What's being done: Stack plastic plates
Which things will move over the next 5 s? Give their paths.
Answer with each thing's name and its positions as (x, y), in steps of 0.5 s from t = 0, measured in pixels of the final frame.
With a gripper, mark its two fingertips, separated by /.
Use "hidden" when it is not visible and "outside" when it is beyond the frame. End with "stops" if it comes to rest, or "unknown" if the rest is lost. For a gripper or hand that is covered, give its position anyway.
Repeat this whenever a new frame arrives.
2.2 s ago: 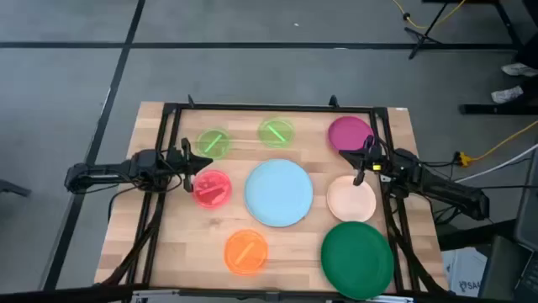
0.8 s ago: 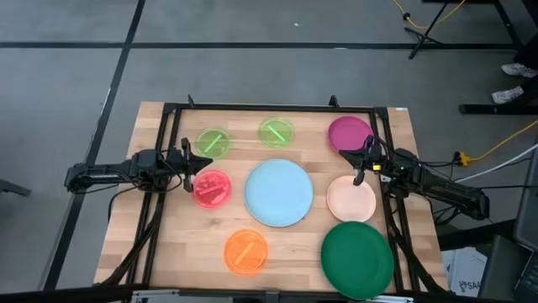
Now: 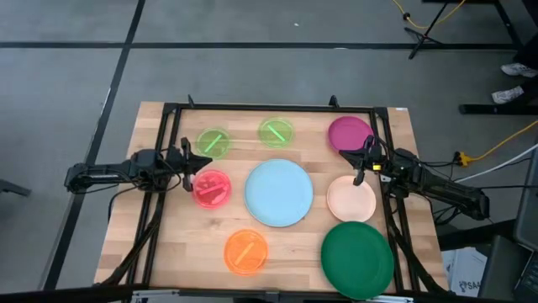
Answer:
large dark green plate: (357, 260) (357, 260) (357, 260) (357, 260) (357, 260) (357, 260) (357, 260) (357, 260) (357, 260) (349, 267) (336, 264)
robot's left gripper: (212, 160)/(212, 160) (210, 158)/(210, 159) (212, 159)/(212, 159) (221, 169)/(221, 169) (232, 179)/(232, 180) stops
robot's right gripper: (339, 152)/(339, 152) (340, 151)/(340, 151) (338, 154)/(338, 154) (329, 156)/(329, 156) (322, 177)/(322, 177) (326, 212)/(326, 212) (328, 224)/(328, 221) (333, 232)/(330, 223) (331, 235)/(329, 229) (330, 234)/(329, 234) (324, 229)/(324, 229)

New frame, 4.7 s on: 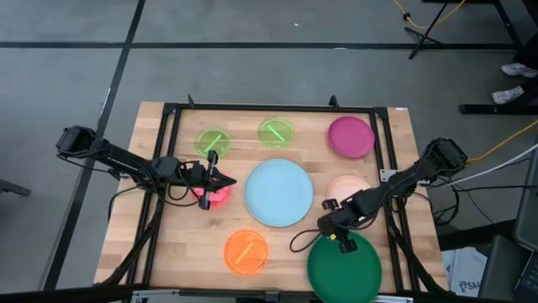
large dark green plate: (345, 268) (330, 261) (310, 234) (291, 207) (280, 191) stops
robot's right gripper: (329, 233)/(329, 233) (318, 223)/(318, 223) (302, 189)/(302, 189) (291, 160)/(291, 160) (290, 161)/(290, 161) (287, 161)/(287, 161) (287, 162)/(287, 162) (289, 163)/(290, 157) (315, 160)/(316, 153) (330, 156)/(333, 149) (332, 157)/(336, 152)

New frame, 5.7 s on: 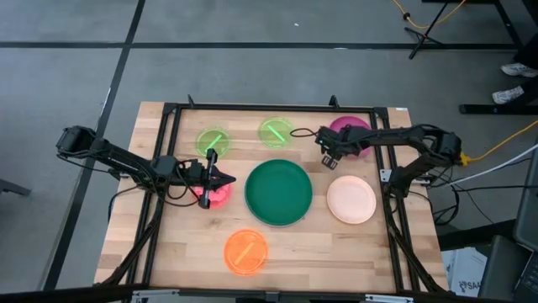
magenta plate: (351, 136) (349, 133) (347, 131) (336, 134) (313, 148) (291, 164) (280, 182) (279, 187) stops
robot's right gripper: (335, 151)/(338, 145) (333, 151)/(336, 147) (336, 148)/(336, 147) (331, 145)/(331, 145) (315, 159)/(315, 158) (301, 188)/(301, 188) (295, 204)/(295, 204) (293, 206)/(293, 206) (299, 208)/(296, 201) (318, 198)/(316, 191) (328, 187)/(327, 180)

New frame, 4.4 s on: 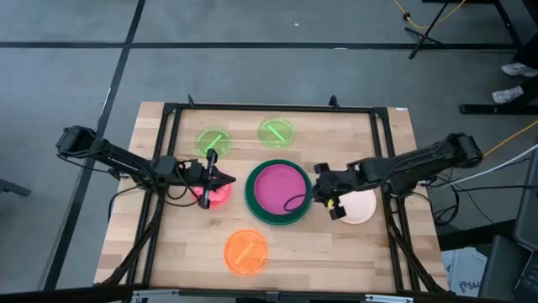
pale peach plate: (351, 199) (351, 199) (351, 199) (351, 199) (351, 199) (351, 199) (352, 200) (350, 202) (341, 205) (340, 206) (336, 208)
robot's right gripper: (315, 200)/(312, 193) (327, 189)/(325, 182) (333, 181)/(333, 174) (333, 180)/(332, 174) (333, 185)/(333, 179) (334, 185)/(333, 179) (334, 185)/(333, 179) (336, 186)/(335, 180) (335, 185)/(335, 184) stops

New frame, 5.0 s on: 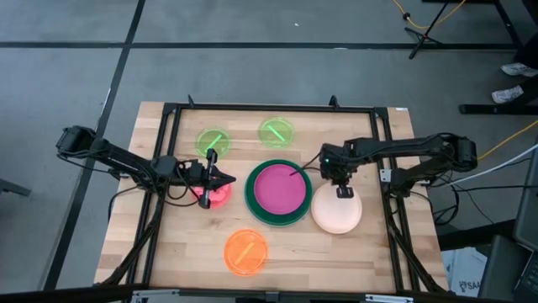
pale peach plate: (336, 208) (332, 212) (318, 208) (301, 196) (293, 182) (288, 179) (285, 179) (283, 182) (281, 183) (279, 189) (279, 189)
robot's right gripper: (333, 184)/(333, 184) (329, 187)/(329, 187) (315, 183)/(315, 183) (303, 171)/(303, 171) (298, 158)/(298, 158) (294, 154)/(294, 154) (292, 156)/(292, 156) (286, 161)/(286, 161) (285, 161)/(285, 160) (283, 158)/(284, 151) (299, 158)/(300, 150)

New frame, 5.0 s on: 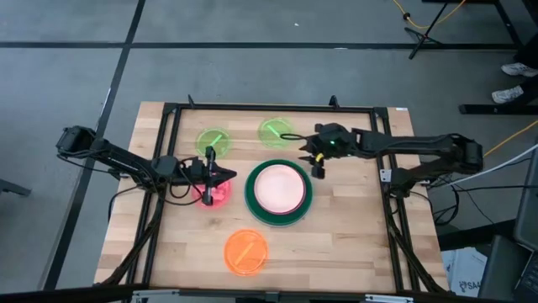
small translucent pink plate: (212, 189) (212, 189) (212, 189) (212, 189) (212, 189) (212, 189) (212, 189) (212, 189) (214, 184) (218, 184) (230, 173)
robot's left gripper: (236, 173)/(236, 175) (242, 170)/(243, 177) (241, 177)/(242, 184) (241, 188)/(241, 195) (227, 199)/(228, 206) (219, 204)/(219, 210) (216, 205)/(217, 212) (217, 202)/(217, 208) (217, 203)/(217, 204) (219, 202)/(219, 202) (228, 191)/(228, 191)
robot's right gripper: (299, 158)/(300, 150) (304, 163)/(304, 155) (302, 162)/(303, 155) (302, 162)/(303, 155) (302, 162)/(303, 155) (302, 163)/(303, 156) (302, 163)/(302, 156) (300, 165)/(301, 158) (300, 165)/(301, 158) (300, 165)/(301, 158) (301, 170)/(302, 163)

